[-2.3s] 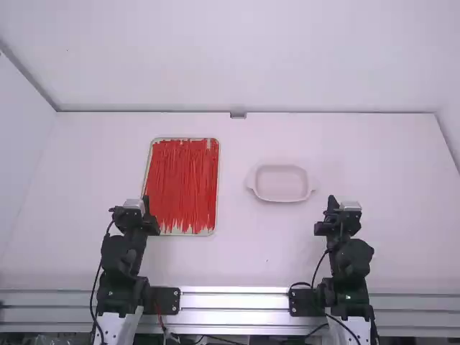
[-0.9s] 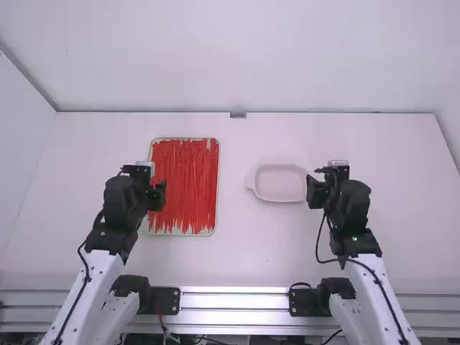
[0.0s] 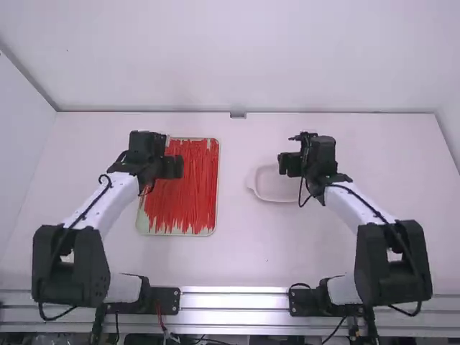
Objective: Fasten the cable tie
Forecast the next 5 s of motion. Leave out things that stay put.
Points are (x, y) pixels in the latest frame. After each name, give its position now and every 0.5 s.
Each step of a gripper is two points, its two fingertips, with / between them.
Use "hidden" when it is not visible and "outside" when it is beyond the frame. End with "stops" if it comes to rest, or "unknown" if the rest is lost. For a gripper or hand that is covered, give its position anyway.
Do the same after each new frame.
robot's left gripper: (157, 164)/(184, 164) (157, 159)/(185, 159) (151, 149)/(180, 149) (155, 136)/(183, 136) (164, 153)/(186, 153) (162, 150)/(178, 150) (160, 149)/(168, 147) (175, 147)/(179, 146) (168, 148)/(174, 148) stops

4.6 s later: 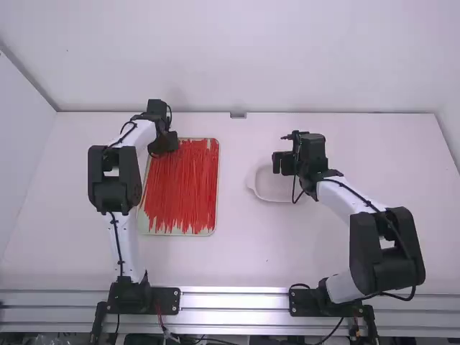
red cable tie: (162, 186) (162, 186) (162, 186) (163, 186) (163, 186) (164, 186) (165, 186) (167, 186) (168, 186) (168, 184) (167, 171)
robot's left gripper: (167, 150)/(172, 149) (167, 150)/(172, 149) (167, 151)/(171, 151) (165, 151)/(170, 150) (164, 150)/(170, 149) (165, 150)/(169, 149) (165, 151)/(169, 150) (165, 151)/(169, 150) (167, 150)/(168, 150) (167, 150)/(168, 150) (162, 130)/(163, 130)

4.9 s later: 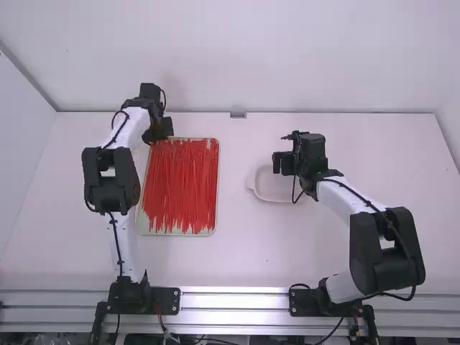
red cable tie: (167, 177) (167, 149) (160, 142) (158, 141) (162, 150) (166, 158) (189, 149) (204, 147) (216, 146) (221, 146) (230, 145)
robot's left gripper: (164, 137)/(165, 137) (163, 113)/(164, 113) (159, 98)/(160, 98) (148, 90)/(149, 90) (151, 106)/(152, 106) (165, 125)/(166, 125) (182, 109)/(182, 109) (200, 108)/(200, 108) (207, 104)/(208, 105) (214, 105)/(215, 105) (208, 104)/(221, 107)
robot's right gripper: (273, 156)/(300, 153) (273, 156)/(300, 154) (273, 156)/(300, 153) (273, 156)/(300, 153) (269, 156)/(295, 152) (253, 151)/(275, 143) (237, 146)/(253, 133) (214, 148)/(230, 130) (206, 142)/(226, 126) (213, 134)/(217, 131) (222, 130)/(222, 130)

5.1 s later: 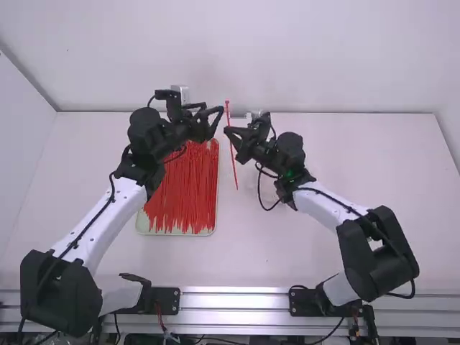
red cable tie: (231, 144) (249, 140) (259, 138) (256, 139) (253, 140) (245, 140) (236, 138) stops
robot's left gripper: (207, 104)/(223, 108) (196, 103)/(213, 111) (197, 98)/(211, 111) (213, 99)/(223, 115) (225, 102)/(231, 126) (226, 94)/(230, 127) (226, 89)/(228, 123) (231, 101)/(231, 121) (231, 107)/(231, 115) stops
robot's right gripper: (225, 129)/(225, 129) (251, 121)/(251, 121) (253, 124)/(253, 124) (251, 125)/(251, 125) (245, 130)/(245, 130) (236, 130)/(236, 130) (232, 125)/(232, 125) (227, 128)/(227, 128) stops

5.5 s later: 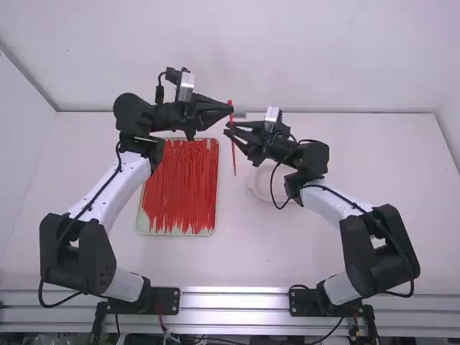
red cable tie: (233, 137) (232, 124) (231, 111) (228, 111) (227, 123) (230, 130) (233, 136) (236, 143) stops
robot's left gripper: (233, 109)/(233, 109) (232, 107)/(232, 107) (231, 75)/(231, 75) (226, 69)/(226, 69) (228, 79)/(228, 79) (234, 94)/(234, 94) (234, 99)/(234, 99) (234, 103)/(234, 103) (236, 106)/(236, 106) stops
robot's right gripper: (227, 129)/(228, 126) (231, 143)/(244, 107) (236, 149)/(248, 111) (247, 156)/(255, 118) (249, 160)/(252, 133) (235, 167)/(236, 149) (234, 168)/(234, 154) (234, 167)/(234, 162) (234, 167)/(234, 163) stops

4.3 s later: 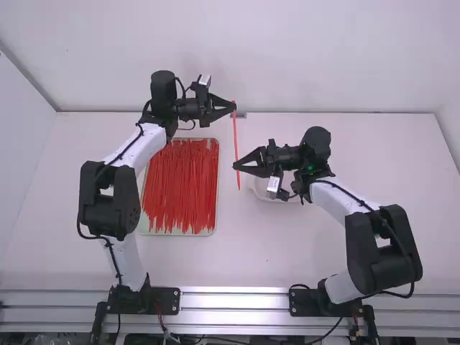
red cable tie: (236, 145) (237, 145) (237, 145) (237, 145) (237, 143) (236, 139) (236, 131) (232, 125) (226, 120) (220, 115) (222, 118)
robot's left gripper: (236, 106)/(236, 106) (238, 107)/(238, 107) (238, 106)/(238, 106) (238, 106)/(238, 106) (238, 107)/(238, 107) (238, 106)/(238, 106) (239, 106)/(239, 106) (238, 94)/(238, 94) (226, 98)/(226, 98) (221, 92)/(221, 92) (226, 96)/(226, 96)
robot's right gripper: (234, 166)/(234, 166) (234, 166)/(234, 166) (234, 166)/(234, 164) (234, 166)/(234, 166) (234, 165)/(234, 165) (232, 159)/(232, 159) (232, 150)/(232, 150) (240, 120)/(240, 120) (237, 120)/(237, 120) (217, 131)/(217, 131) (216, 134)/(216, 134)

